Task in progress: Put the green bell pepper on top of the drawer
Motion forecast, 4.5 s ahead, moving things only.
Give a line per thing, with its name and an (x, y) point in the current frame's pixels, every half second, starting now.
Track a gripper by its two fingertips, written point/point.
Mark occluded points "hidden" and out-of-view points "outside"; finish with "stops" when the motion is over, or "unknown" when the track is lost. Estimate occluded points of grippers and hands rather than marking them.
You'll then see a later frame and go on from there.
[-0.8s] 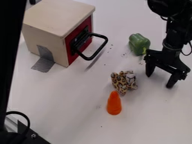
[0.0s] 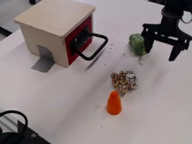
green bell pepper: (140, 44) (140, 44) (140, 44) (139, 45) (140, 38) (122, 15) (88, 0) (61, 5) (56, 15) (56, 16)
black robot gripper: (147, 53)/(171, 61) (140, 34)/(164, 38) (130, 34)/(152, 36) (128, 43)/(149, 44) (129, 41)/(149, 43) (113, 17)/(132, 18) (81, 0)/(99, 2) (53, 3)/(73, 11) (48, 14)/(67, 22) (47, 14)/(68, 22)

